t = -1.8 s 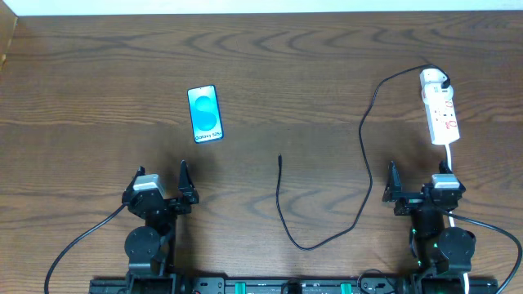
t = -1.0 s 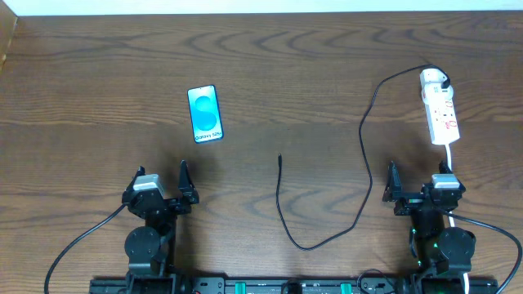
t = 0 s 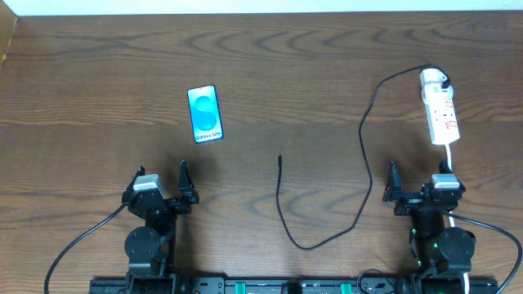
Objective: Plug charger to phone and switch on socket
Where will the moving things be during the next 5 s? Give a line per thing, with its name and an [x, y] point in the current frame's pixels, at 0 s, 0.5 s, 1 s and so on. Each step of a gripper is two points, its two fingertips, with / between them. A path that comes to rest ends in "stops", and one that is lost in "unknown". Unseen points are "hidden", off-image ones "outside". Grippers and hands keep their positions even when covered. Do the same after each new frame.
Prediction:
robot's left gripper: [145, 169]/[183, 163] [145, 169]/[183, 163] [145, 169]/[183, 163] [145, 169]/[183, 163] [145, 173]/[184, 167] [126, 145]/[170, 140] [126, 107]/[171, 102] [164, 106]/[202, 105] [178, 114]/[216, 113] [183, 109]/[220, 104] [189, 119]/[223, 114]

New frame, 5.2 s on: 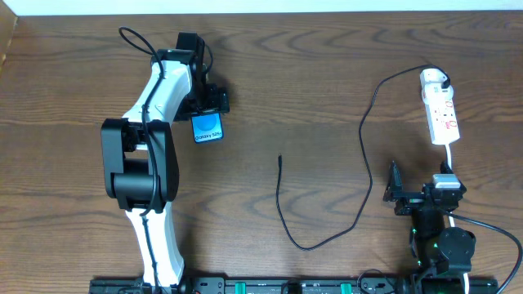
robot's left gripper: [189, 117]/[223, 112] [189, 114]/[223, 108] [185, 107]/[219, 101] [186, 114]/[220, 109] [188, 115]/[222, 110] [189, 116]/[222, 111] [190, 116]/[219, 111] stops

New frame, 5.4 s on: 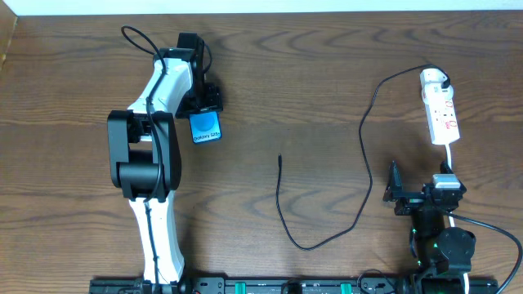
blue-screen smartphone: [203, 114] [203, 114] [200, 99] [239, 98] [256, 89] [268, 81] stops
robot's left gripper: [192, 116]/[217, 111] [191, 115]/[216, 111] [186, 98]/[213, 93] [229, 101]/[250, 88] [259, 100]/[267, 70] [266, 96]/[269, 61] stops

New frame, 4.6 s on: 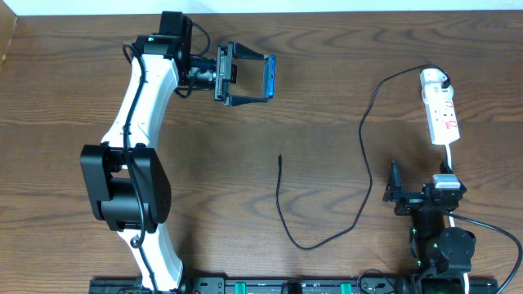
blue-screen smartphone: [269, 78] [269, 78] [266, 85] [261, 91] [257, 92] [257, 92] [256, 92] [255, 94] [259, 100] [272, 104] [284, 108]
robot's left gripper: [267, 96]/[269, 61] [267, 95]/[269, 60] [263, 99]/[268, 66] [255, 103]/[263, 72] [251, 105]/[259, 75] [250, 105]/[259, 75] [250, 105]/[259, 75] [248, 107]/[258, 77] [250, 113]/[261, 85] [266, 115]/[275, 86] [280, 121]/[290, 92]
robot's right gripper: [394, 163]/[440, 163] [394, 163]/[440, 163] [394, 163]/[440, 163] [394, 163]/[440, 163] [395, 161]/[442, 160] [394, 157]/[444, 148] [369, 121]/[409, 104] [329, 110]/[350, 104] [301, 111]/[320, 111] [293, 106]/[314, 114] [291, 106]/[312, 114]

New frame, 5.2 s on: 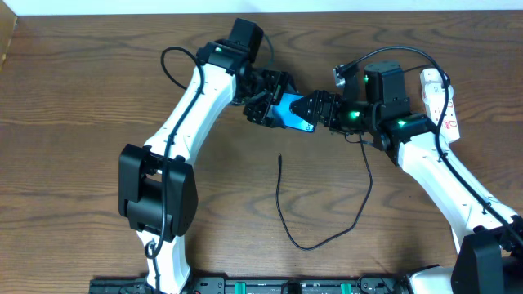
blue-screen smartphone: [289, 110] [293, 113] [295, 113] [308, 108] [334, 97] [320, 91] [314, 80] [313, 77] [310, 78] stops
robot's left gripper: [285, 124]/[297, 96] [290, 126]/[302, 98] [290, 126]/[302, 98] [289, 129]/[304, 93] [279, 120]/[299, 84] [281, 95]/[300, 58] [287, 85]/[301, 46] [294, 86]/[305, 49] [297, 80]/[303, 56] [298, 74]/[301, 63] [300, 68]/[300, 66]
robot's right gripper: [292, 106]/[313, 114] [294, 111]/[306, 116] [300, 115]/[302, 116] [306, 113]/[306, 113] [344, 97]/[344, 97] [330, 90]/[330, 90] [327, 80]/[327, 80] [323, 78]/[323, 78] [320, 80]/[320, 80] stops

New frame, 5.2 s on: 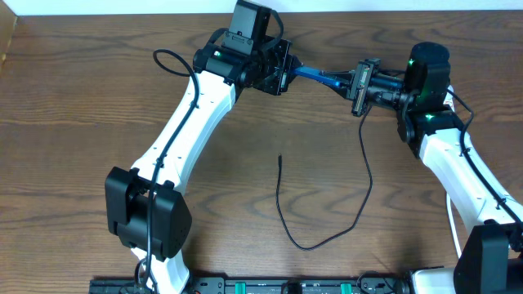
blue-screen smartphone: [309, 73] [300, 75] [252, 66] [208, 79] [195, 81] stops
robot's left gripper: [300, 68]/[300, 66] [294, 68]/[295, 66] [245, 47]/[245, 46] [205, 61]/[205, 60] [196, 58]/[197, 57] stops
robot's right gripper: [319, 76]/[319, 76] [317, 58]/[310, 102] [322, 65]/[323, 95] [280, 125]/[300, 140] [273, 158]/[303, 161] [276, 166]/[303, 169] [269, 165]/[296, 166] [276, 169]/[293, 169] [279, 165]/[289, 165] [280, 166]/[280, 166] [275, 165]/[285, 166]

